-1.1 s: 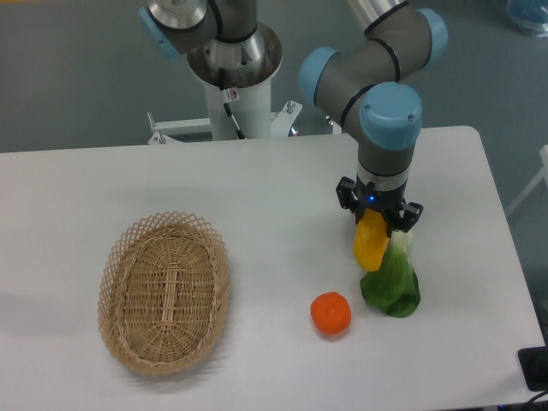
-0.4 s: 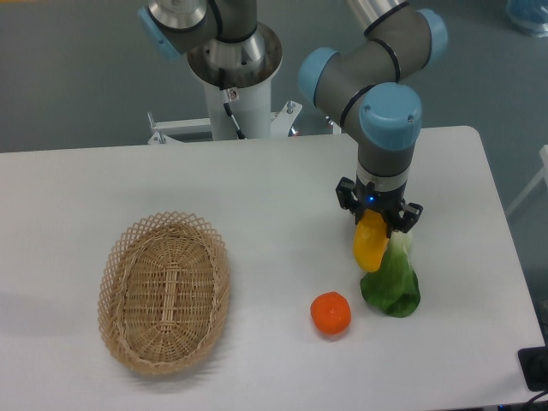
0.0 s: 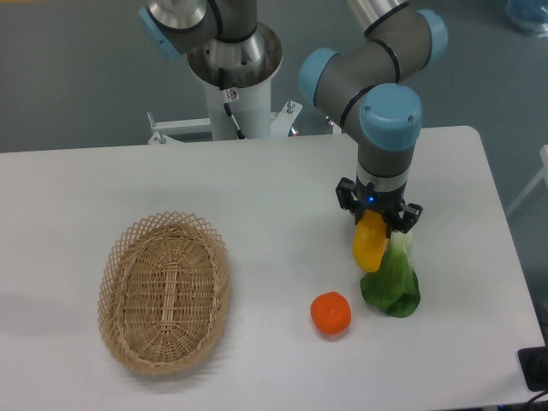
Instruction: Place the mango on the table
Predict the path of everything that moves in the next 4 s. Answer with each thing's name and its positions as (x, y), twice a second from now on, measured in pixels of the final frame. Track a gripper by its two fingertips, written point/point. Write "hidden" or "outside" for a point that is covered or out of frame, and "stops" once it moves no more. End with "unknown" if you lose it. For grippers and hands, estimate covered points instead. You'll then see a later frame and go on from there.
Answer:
yellow mango: (371, 240) (349, 222) (311, 196) (293, 189) (294, 192) stops
gripper: (381, 231)/(368, 226) (363, 216)/(350, 210) (319, 186)/(308, 180) (304, 184)/(289, 173) (315, 189)/(281, 166) (366, 199)/(326, 179) (429, 225)/(383, 207) (444, 234)/(397, 216) (440, 237)/(395, 216)

